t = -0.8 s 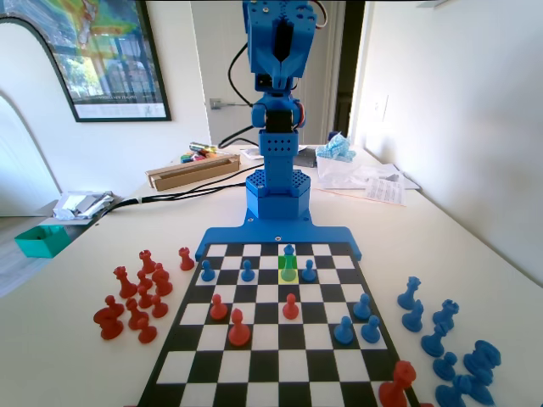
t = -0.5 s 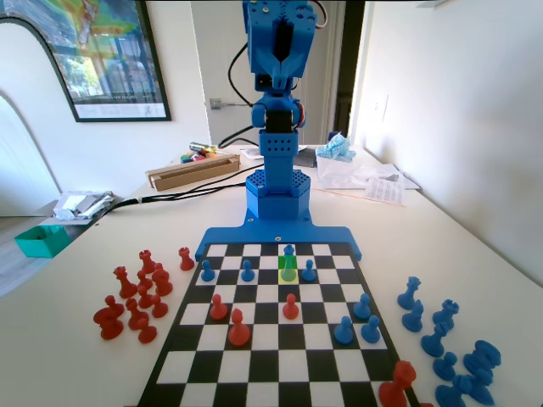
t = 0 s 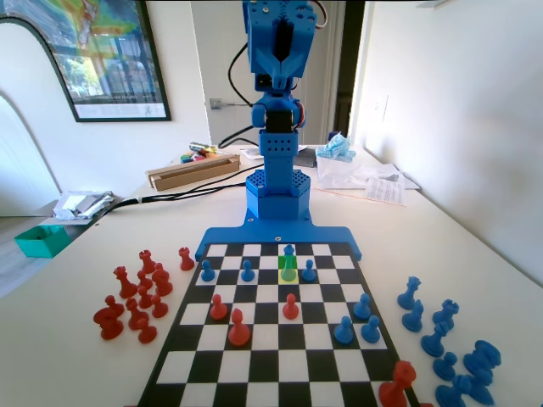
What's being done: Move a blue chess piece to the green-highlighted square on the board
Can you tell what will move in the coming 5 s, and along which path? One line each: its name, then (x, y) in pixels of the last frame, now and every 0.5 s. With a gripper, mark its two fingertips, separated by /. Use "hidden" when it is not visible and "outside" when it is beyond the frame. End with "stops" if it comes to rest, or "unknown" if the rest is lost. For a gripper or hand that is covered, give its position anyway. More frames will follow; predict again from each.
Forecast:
gripper: (273, 109)/(273, 109) (273, 109)/(273, 109) (294, 87)/(294, 87) (285, 128)/(285, 128) (277, 190)/(281, 188) (270, 228)/(279, 222) (273, 256)/(282, 248) (280, 269)/(290, 260) (291, 277)/(299, 269) (288, 278)/(296, 270) (287, 278)/(290, 276)

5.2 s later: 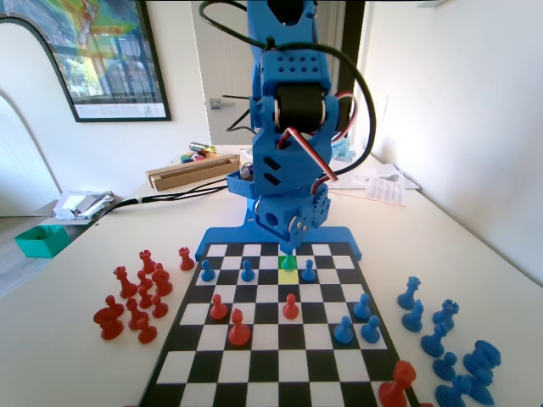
gripper: (286, 269)/(289, 267) (288, 260)/(291, 258) (289, 264)/(291, 261) (289, 266)/(299, 256) (299, 238)/(305, 235) (308, 175)/(308, 175) (275, 82)/(275, 82) (278, 119)/(278, 119) (273, 105)/(273, 105) (271, 109)/(272, 109) (273, 110)/(273, 110)

